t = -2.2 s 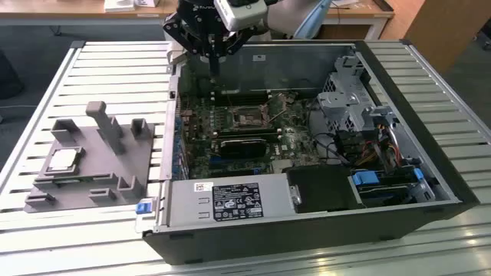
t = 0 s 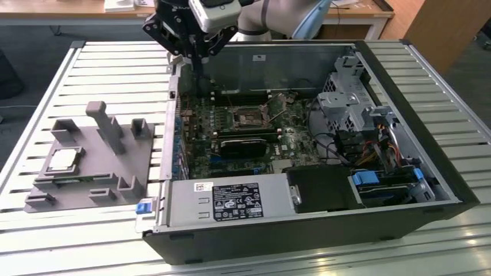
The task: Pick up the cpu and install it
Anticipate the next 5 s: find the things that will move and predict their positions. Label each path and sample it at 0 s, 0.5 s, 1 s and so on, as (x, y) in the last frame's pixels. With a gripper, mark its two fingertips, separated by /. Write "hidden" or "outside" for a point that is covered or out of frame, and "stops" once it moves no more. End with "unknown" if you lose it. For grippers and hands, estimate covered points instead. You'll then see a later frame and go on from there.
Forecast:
gripper: (201, 93)/(201, 93) (197, 94)/(197, 94) (193, 94)/(192, 94) (189, 95)/(188, 95) (184, 95)/(184, 95) (179, 96)/(179, 96) (174, 97)/(174, 97) (167, 98)/(167, 98) (161, 98)/(161, 98) (157, 99)/(157, 99) (153, 99)/(153, 99)

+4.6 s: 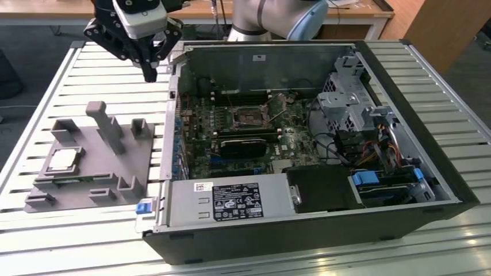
gripper: (156, 99)/(156, 99) (153, 100)/(152, 100) (149, 100)/(149, 100) (146, 101)/(145, 101) (142, 101)/(142, 101) (139, 102)/(139, 102) (136, 102)/(136, 102) (133, 103)/(132, 103) (129, 103)/(129, 103) (126, 104)/(125, 104) (122, 104)/(122, 104)

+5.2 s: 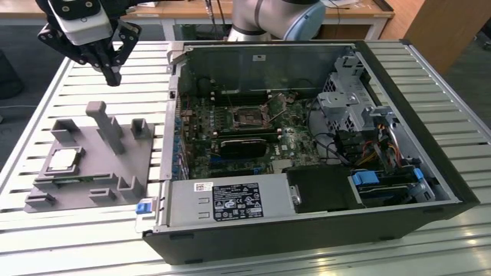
gripper: (121, 104)/(121, 104) (118, 105)/(118, 105) (115, 105)/(115, 105) (113, 105)/(112, 105) (110, 106)/(109, 106) (107, 106)/(107, 106) (104, 107)/(104, 107) (101, 107)/(101, 107) (98, 107)/(98, 107) (95, 108)/(95, 108) (92, 108)/(92, 108)

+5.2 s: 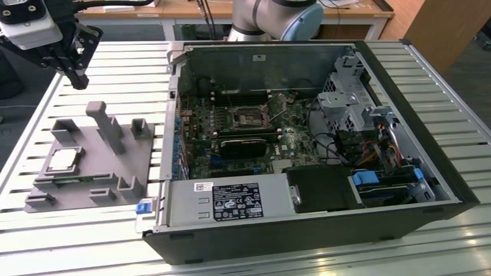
gripper: (90, 108)/(90, 108) (84, 109)/(84, 109) (77, 110)/(77, 110) (70, 111)/(70, 111) (64, 111)/(64, 111) (57, 112)/(57, 112) (50, 113)/(50, 113) (42, 114)/(42, 114) (35, 115)/(35, 115) (28, 115)/(28, 115) (21, 116)/(21, 116)

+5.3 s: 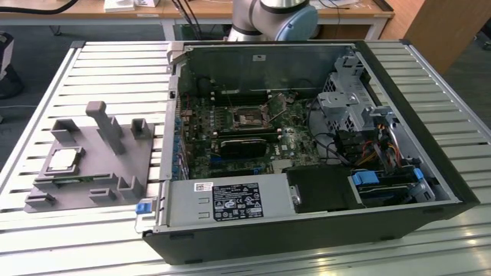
gripper: (17, 116)/(17, 116) (12, 117)/(12, 117) (11, 118)/(11, 118) (11, 119)/(11, 119) (12, 120)/(12, 120) (13, 122)/(13, 122) (15, 123)/(14, 123) (16, 125)/(16, 125) (18, 127)/(18, 127) (20, 129)/(20, 129) (22, 131)/(22, 131)

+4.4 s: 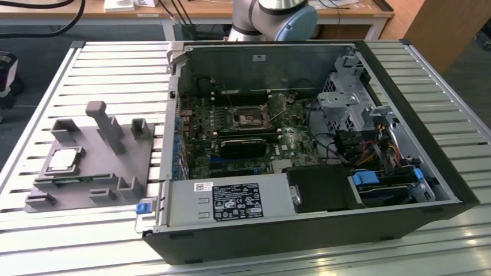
gripper: (20, 129)/(20, 129) (22, 131)/(21, 131) (24, 133)/(23, 133) (25, 134)/(25, 134) (27, 136)/(26, 136) (28, 138)/(28, 138) (33, 140)/(28, 140) (41, 142)/(23, 143) (49, 143)/(21, 144) (54, 144)/(20, 146) (56, 147)/(22, 149)

